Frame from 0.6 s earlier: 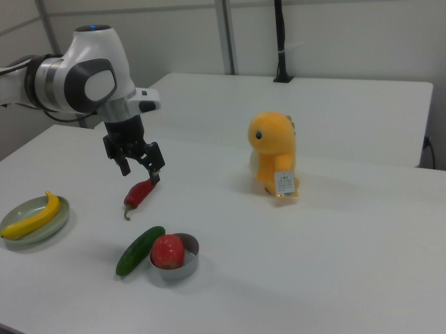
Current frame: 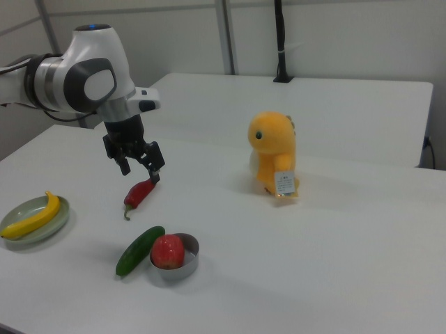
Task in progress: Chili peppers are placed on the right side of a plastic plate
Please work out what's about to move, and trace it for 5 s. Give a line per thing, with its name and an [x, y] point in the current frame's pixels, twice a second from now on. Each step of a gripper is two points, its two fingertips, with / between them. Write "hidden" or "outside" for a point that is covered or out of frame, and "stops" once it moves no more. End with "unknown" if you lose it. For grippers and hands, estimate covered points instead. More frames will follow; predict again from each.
red chili pepper: [139, 193] [139, 193] [139, 193] [139, 193] [139, 193] [140, 192] [140, 188] [129, 172] [103, 190] [77, 208] [71, 218]
gripper: [155, 182]/[129, 174] [156, 178]/[132, 168] [168, 165]/[146, 154] [155, 172]/[135, 162] [147, 190]/[128, 182] [147, 199]/[131, 193] [146, 192]/[139, 189] [136, 174]/[129, 172] [108, 191]/[99, 189] [80, 214]/[71, 213] [80, 216]/[63, 214]

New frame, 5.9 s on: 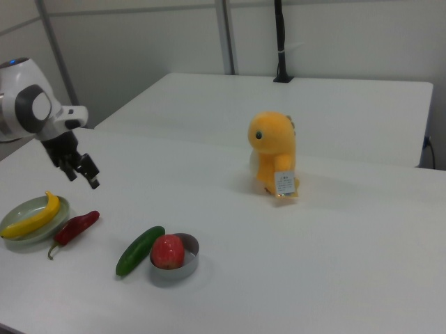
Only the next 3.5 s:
gripper: [94, 187]/[73, 180] [122, 181]/[103, 174] [141, 184]/[124, 173] [142, 187]/[126, 173] [141, 189]/[124, 176] [143, 192]/[119, 183] [143, 193]/[115, 187] [141, 190]/[113, 185]

